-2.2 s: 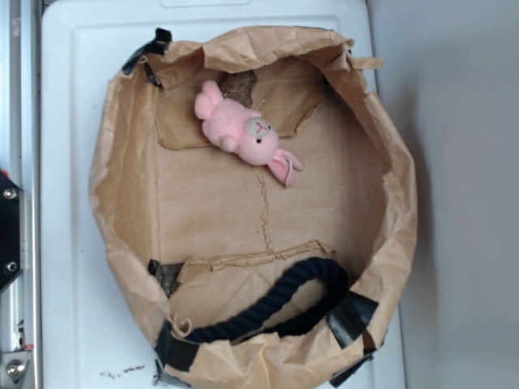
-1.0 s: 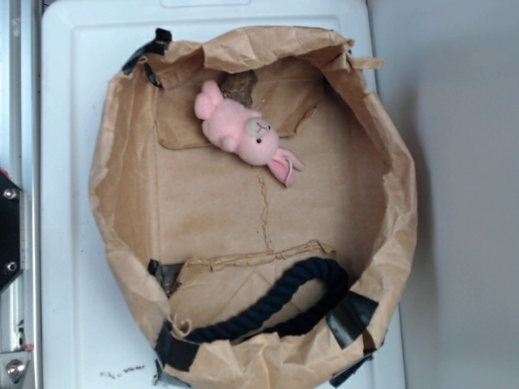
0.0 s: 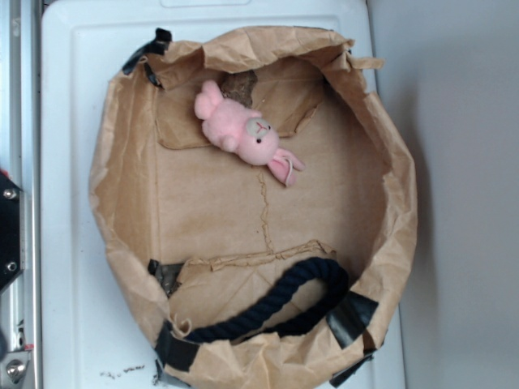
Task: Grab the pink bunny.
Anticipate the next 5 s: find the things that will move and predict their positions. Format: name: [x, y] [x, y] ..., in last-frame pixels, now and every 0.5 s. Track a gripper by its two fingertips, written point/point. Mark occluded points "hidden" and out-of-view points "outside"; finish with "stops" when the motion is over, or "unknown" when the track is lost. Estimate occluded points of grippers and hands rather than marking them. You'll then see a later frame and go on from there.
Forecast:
pink plush bunny: [245, 133] [245, 133] [245, 133] [245, 133] [245, 133] [245, 133] [245, 133] [245, 133] [245, 135] [256, 143] [244, 156]
black robot gripper: outside outside [101, 207]/[122, 122] [162, 203]/[193, 120] [223, 199]/[264, 118] [229, 197]/[269, 117] [292, 180]/[331, 104] [246, 184]/[284, 112] [209, 193]/[246, 130] [257, 179]/[284, 126] [227, 191]/[256, 136]

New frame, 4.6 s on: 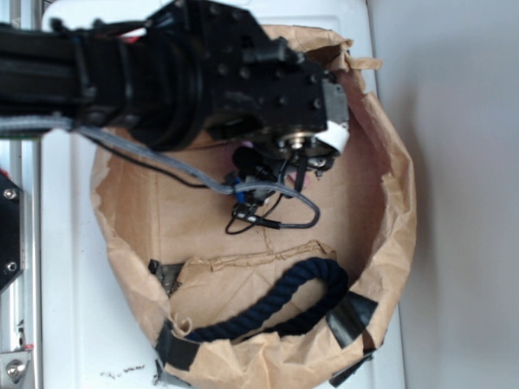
pink plush bunny: [258, 144] [240, 158] [236, 165] [237, 165] [239, 162] [251, 159] [262, 156] [271, 153] [268, 149] [263, 149] [247, 164]
black robot gripper: [266, 177]/[292, 126] [217, 195]/[247, 138] [177, 202]/[209, 143] [177, 201]/[209, 142] [203, 197]/[234, 138] [231, 193]/[260, 135] [259, 188]/[287, 133] [286, 181]/[311, 131] [308, 164]/[324, 132] [320, 150]/[328, 133] [290, 151]/[298, 135]

